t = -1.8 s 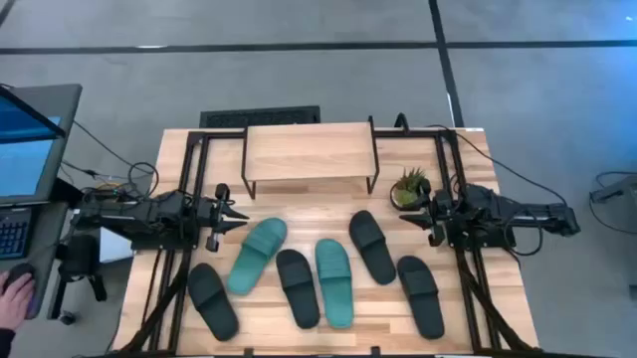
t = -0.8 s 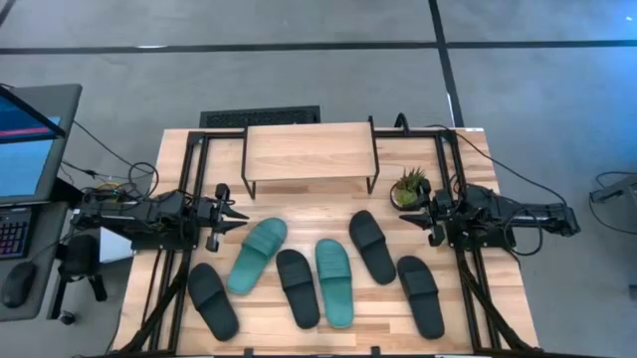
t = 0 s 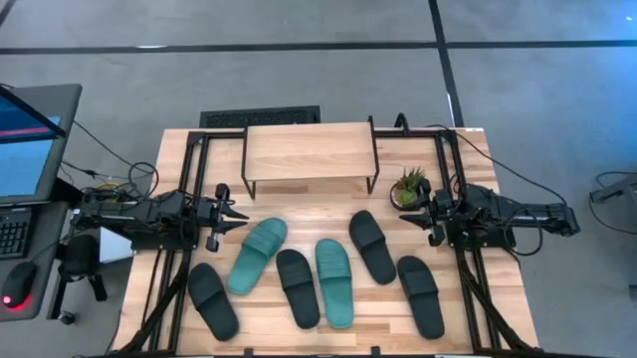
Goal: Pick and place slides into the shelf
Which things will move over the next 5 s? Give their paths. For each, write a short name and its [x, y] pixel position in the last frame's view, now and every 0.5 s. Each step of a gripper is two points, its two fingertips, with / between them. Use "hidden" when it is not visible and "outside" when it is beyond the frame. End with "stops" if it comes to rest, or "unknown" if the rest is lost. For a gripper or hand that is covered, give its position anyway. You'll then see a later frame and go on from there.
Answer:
robot's left gripper: [250, 220]/[249, 223] [250, 220]/[249, 223] [250, 211]/[249, 213] [249, 200]/[249, 200] [249, 205]/[249, 205] [242, 208]/[240, 210] [238, 213]/[236, 215] [268, 224]/[267, 227] [287, 253]/[286, 256] [285, 268]/[285, 272] [291, 255]/[291, 259]
robot's right gripper: [399, 216]/[398, 210] [399, 216]/[398, 210] [399, 216]/[398, 209] [428, 194]/[423, 190] [431, 189]/[426, 187] [405, 208]/[400, 203] [409, 207]/[403, 202] [409, 207]/[403, 202] [403, 223]/[397, 217] [409, 227]/[403, 222] [409, 226]/[402, 220]

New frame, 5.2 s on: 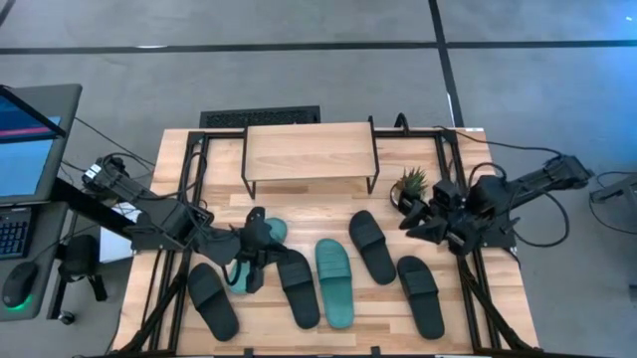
robot's left gripper: [291, 253]/[292, 257] [280, 284]/[281, 287] [254, 304]/[255, 307] [224, 307]/[226, 309] [217, 317]/[219, 320] [211, 306]/[214, 310] [211, 308]/[215, 312] [205, 301]/[210, 306] [202, 296]/[209, 306] stops
robot's right gripper: [403, 236]/[396, 230] [404, 253]/[399, 247] [403, 244]/[399, 237] [399, 240]/[396, 233] [397, 236]/[394, 229] [394, 230]/[392, 223] [391, 223]/[389, 216] [390, 218]/[388, 212] stops

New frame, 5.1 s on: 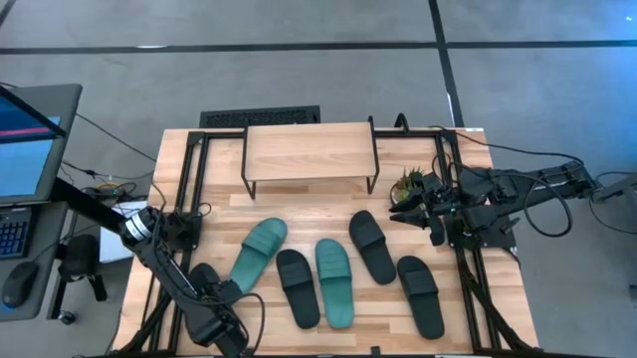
robot's left gripper: [201, 296]/[208, 306] [199, 298]/[205, 308] [197, 299]/[202, 309] [195, 294]/[201, 304] [197, 292]/[203, 301] [197, 291]/[203, 300] [198, 290]/[201, 295] [194, 288]/[195, 289] [199, 293]/[199, 293] stops

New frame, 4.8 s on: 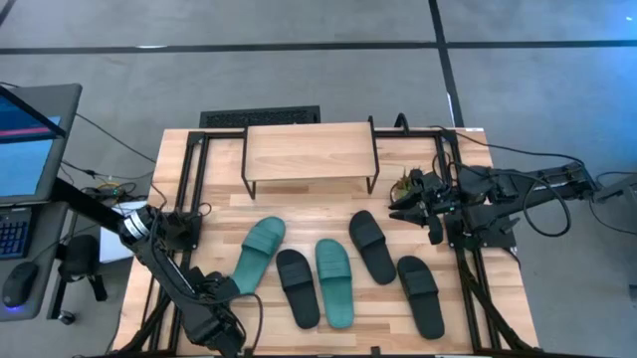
black slide sandal: [218, 307] [223, 305] [228, 303] [254, 296] [278, 266] [292, 218] [285, 183] [277, 154] [273, 141] [270, 146] [265, 149]
robot's left gripper: [201, 296]/[201, 296] [205, 292]/[205, 292] [219, 287]/[219, 287] [246, 278]/[246, 278] [268, 248]/[268, 248] [281, 202]/[281, 202] [277, 162]/[277, 162] [267, 138]/[267, 138] [266, 127]/[266, 127] [263, 135]/[263, 135] [260, 136]/[260, 136]

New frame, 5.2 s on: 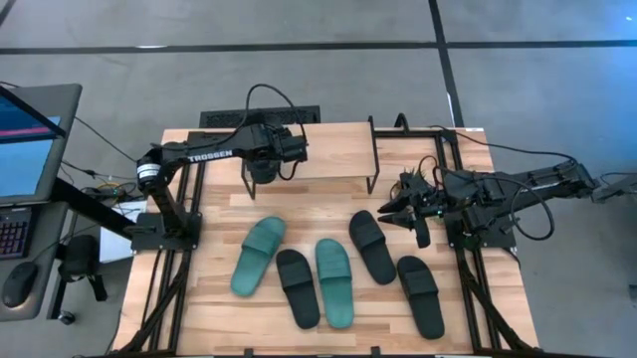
robot's left gripper: [260, 136]/[260, 136] [256, 140]/[256, 140] [257, 141]/[257, 141] [256, 138]/[257, 142] [256, 140]/[257, 145] [256, 143]/[256, 148] [259, 139]/[260, 144] [256, 149]/[256, 154] [255, 162]/[257, 167] [270, 199]/[272, 205] [285, 246]/[287, 252]

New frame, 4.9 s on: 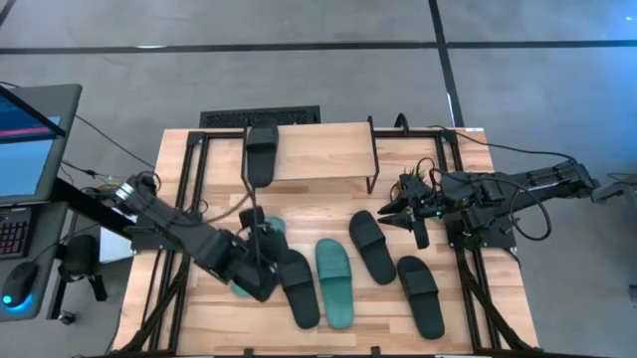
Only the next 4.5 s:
robot's left gripper: [283, 237]/[285, 243] [291, 277]/[293, 283] [293, 301]/[295, 307] [308, 320]/[310, 326] [312, 334]/[314, 340] [290, 293]/[293, 298] [294, 290]/[297, 295] [296, 294]/[298, 300] [297, 296]/[299, 301] [300, 289]/[302, 296]
robot's right gripper: [377, 220]/[376, 214] [378, 223]/[377, 217] [384, 239]/[382, 232] [389, 247]/[386, 240] stops

